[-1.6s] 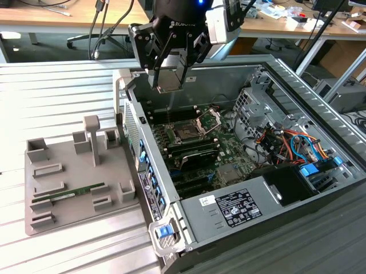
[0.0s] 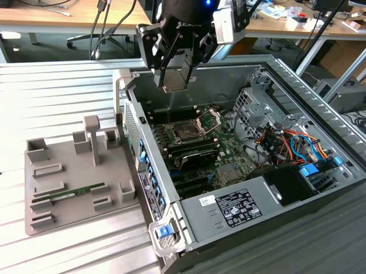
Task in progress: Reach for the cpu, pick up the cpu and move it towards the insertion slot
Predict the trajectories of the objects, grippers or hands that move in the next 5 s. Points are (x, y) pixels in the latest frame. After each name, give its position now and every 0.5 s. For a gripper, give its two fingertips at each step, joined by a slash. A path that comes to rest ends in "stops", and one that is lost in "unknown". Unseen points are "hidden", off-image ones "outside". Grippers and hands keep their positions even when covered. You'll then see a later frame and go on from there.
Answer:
square silver CPU chip: (174, 81) (176, 81) (178, 81) (179, 81) (181, 81) (182, 81) (184, 81) (185, 81) (186, 81) (188, 80) (190, 80)
gripper: (182, 80)/(160, 83) (184, 80)/(162, 83) (186, 80)/(164, 83) (187, 80)/(165, 83) (188, 80)/(166, 83) (189, 80)/(168, 83) (191, 80)/(169, 83) (192, 80)/(171, 83) (193, 80)/(172, 83) (195, 80)/(174, 83) (196, 80)/(175, 83)

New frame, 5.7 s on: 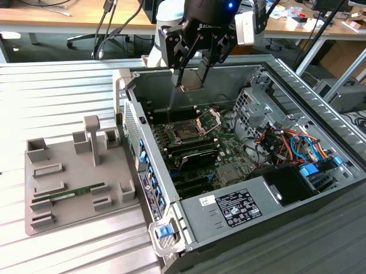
square silver CPU chip: (191, 80) (192, 80) (194, 80) (195, 80) (196, 80) (197, 80) (199, 80) (200, 80) (201, 79) stops
gripper: (198, 80)/(177, 83) (199, 80)/(178, 83) (200, 80)/(180, 83) (201, 80)/(181, 82) (203, 79)/(182, 82) (204, 79)/(184, 82) (205, 79)/(185, 82) (206, 79)/(186, 82) (207, 79)/(187, 82) stops

